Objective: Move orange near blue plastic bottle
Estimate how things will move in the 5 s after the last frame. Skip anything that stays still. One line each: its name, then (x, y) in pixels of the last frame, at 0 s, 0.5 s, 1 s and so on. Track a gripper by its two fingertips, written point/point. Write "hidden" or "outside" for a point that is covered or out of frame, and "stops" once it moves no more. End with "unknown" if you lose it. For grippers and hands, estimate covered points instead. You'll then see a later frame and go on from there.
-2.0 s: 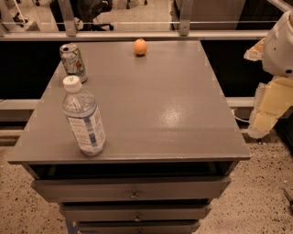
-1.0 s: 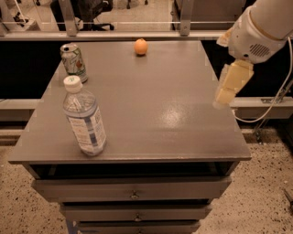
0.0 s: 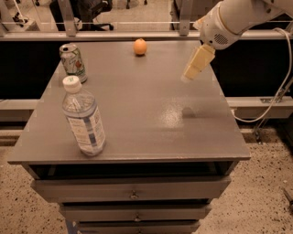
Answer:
orange: (141, 47) (141, 47) (141, 47) (141, 47) (141, 47) (141, 47) (141, 47) (142, 45) (144, 38) (146, 36) (148, 48)
robot gripper: (185, 80)/(195, 25) (170, 73)/(183, 23) (152, 66)/(170, 24) (139, 61)/(160, 28) (131, 58)/(152, 32) (130, 56)/(149, 34) (129, 53)/(146, 36) (135, 47)/(143, 37) (138, 41)/(144, 31) (140, 39)/(146, 28) (143, 52)/(148, 39)

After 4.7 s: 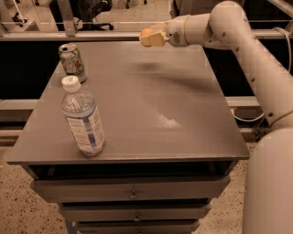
orange: (147, 37) (149, 53) (149, 59) (148, 61) (148, 73) (144, 92) (138, 110) (131, 124) (124, 130) (121, 131) (118, 131)
robot gripper: (141, 41)/(147, 30) (143, 58)/(148, 43) (144, 64)/(148, 48) (143, 66)/(147, 50) (143, 79)/(146, 61) (140, 99)/(142, 80) (135, 117)/(136, 98) (128, 131)/(128, 111) (121, 137)/(120, 117) (117, 138)/(117, 118) (114, 138)/(114, 119)

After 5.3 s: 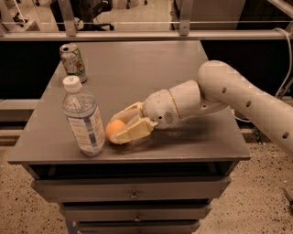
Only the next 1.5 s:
robot gripper: (113, 139)/(113, 119) (119, 147)/(117, 112) (126, 147)/(123, 102) (132, 145)/(127, 95)

